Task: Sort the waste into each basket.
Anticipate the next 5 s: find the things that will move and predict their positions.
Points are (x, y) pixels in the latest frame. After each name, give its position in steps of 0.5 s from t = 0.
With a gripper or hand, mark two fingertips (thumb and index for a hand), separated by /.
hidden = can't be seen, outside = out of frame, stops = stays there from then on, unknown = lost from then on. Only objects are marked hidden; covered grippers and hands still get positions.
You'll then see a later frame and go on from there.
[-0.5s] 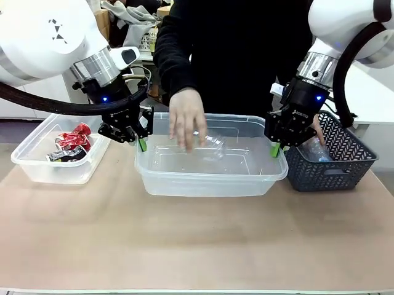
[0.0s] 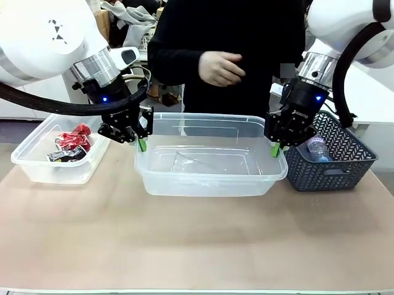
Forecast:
large clear plastic bin: (211, 155) (211, 155) (211, 155) (211, 155) (211, 155) (211, 155) (211, 156) (199, 136) (199, 139) stops
clear plastic cup: (193, 167) (193, 167) (193, 167) (178, 167) (174, 167) (172, 167) (172, 167) (165, 145) (165, 148) stops
large clear plastic bottle: hidden hidden (214, 133) (215, 153) (215, 157) (216, 157) (217, 159) (204, 138) (204, 140) stops
small bottle with blue cap and pink label: (318, 150) (316, 147) (314, 144) (271, 91) (230, 101) (229, 143) (231, 145) (219, 129) (218, 131) stops
hand on the left: (241, 57)/(245, 74) (229, 92)/(224, 103) (217, 126)/(204, 132) (248, 75)/(244, 99) (235, 101)/(225, 116) (219, 90)/(216, 102) (174, 103)/(182, 108) (153, 93)/(164, 125) (153, 98)/(165, 129) (152, 102)/(165, 133) (154, 104)/(167, 133)
hand on the right: outside outside (308, 131)/(325, 143) (276, 88)/(267, 106) (257, 85)/(249, 103) (248, 97)/(251, 108) (219, 89)/(217, 100) (239, 91)/(233, 127) (237, 100)/(230, 131) (236, 108)/(227, 134) (236, 110)/(226, 134)
robot's left gripper: (146, 150)/(144, 150) (146, 150)/(144, 150) (146, 150)/(144, 150) (146, 150)/(144, 150) (146, 150)/(144, 150) (146, 150)/(144, 150) (147, 152)/(145, 152) (143, 130)/(141, 131) (145, 137)/(144, 138) (145, 138)/(143, 139) (150, 136)/(138, 140)
robot's right gripper: (274, 158)/(272, 157) (274, 158)/(272, 157) (274, 158)/(272, 157) (274, 158)/(272, 157) (274, 158)/(272, 157) (274, 158)/(272, 157) (274, 158)/(271, 157) (257, 141)/(255, 140) (253, 145)/(250, 144) (253, 145)/(250, 144) (255, 145)/(248, 141)

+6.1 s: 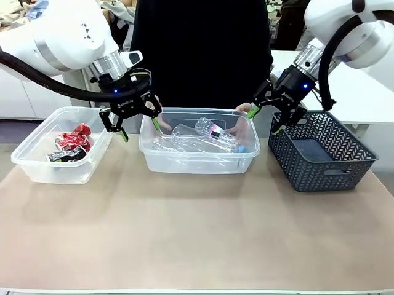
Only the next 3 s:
large clear plastic bin: (199, 140) (199, 141) (195, 140) (195, 134) (192, 121) (155, 136) (136, 147)
clear plastic cup: (168, 148) (168, 149) (164, 147) (164, 141) (162, 118) (148, 118) (138, 129)
large clear plastic bottle: (205, 142) (205, 143) (201, 141) (201, 136) (193, 125) (152, 138) (133, 149)
small bottle with blue cap and pink label: (218, 133) (218, 135) (214, 132) (216, 129) (214, 122) (173, 142) (151, 155)
hand on the left: (159, 104)/(171, 130) (157, 107)/(172, 129) (152, 106)/(169, 127) (154, 101)/(169, 124) (156, 88)/(162, 104) (156, 99)/(160, 101) (153, 109)/(156, 112)
hand on the right: (236, 109)/(225, 130) (236, 110)/(225, 131) (233, 108)/(222, 130) (235, 104)/(225, 127) (239, 104)/(233, 130) (190, 132)/(191, 150) (190, 121)/(189, 133)
robot's left gripper: (158, 130)/(129, 140) (156, 118)/(127, 133) (66, 84)/(77, 120) (75, 92)/(82, 125) stops
robot's right gripper: (272, 134)/(249, 118) (283, 127)/(260, 108) (339, 108)/(335, 64) (331, 111)/(325, 67) stops

